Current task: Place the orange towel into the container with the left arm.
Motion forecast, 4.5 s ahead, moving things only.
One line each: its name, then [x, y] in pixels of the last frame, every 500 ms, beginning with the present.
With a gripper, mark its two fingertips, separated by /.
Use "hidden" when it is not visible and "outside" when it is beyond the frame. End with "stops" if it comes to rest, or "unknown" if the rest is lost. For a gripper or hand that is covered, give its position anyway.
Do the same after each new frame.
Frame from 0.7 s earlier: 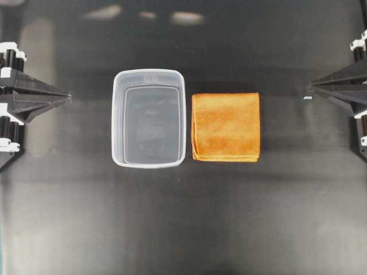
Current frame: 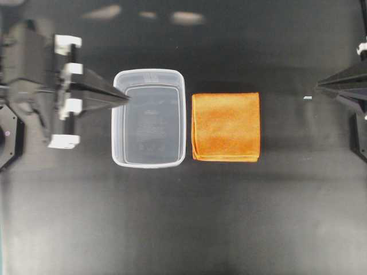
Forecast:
orange towel: [226, 127] [226, 127] [226, 127] [226, 127] [226, 127] [229, 121] [217, 108] [172, 104] [150, 107] [149, 116]
left gripper: [130, 98]/[129, 101] [180, 83]/[182, 114] [218, 86]/[220, 124] [232, 99]/[233, 132] [231, 110]/[232, 133] [232, 114]/[232, 118] [219, 98]/[219, 103] [172, 95]/[172, 99] [149, 86]/[150, 104] [147, 73]/[150, 116]
right gripper: [316, 85]/[315, 88] [327, 75]/[330, 100] [332, 71]/[337, 105] [331, 71]/[336, 105] [331, 72]/[336, 106] [331, 73]/[336, 106] [333, 72]/[339, 105] [335, 71]/[340, 105] stops

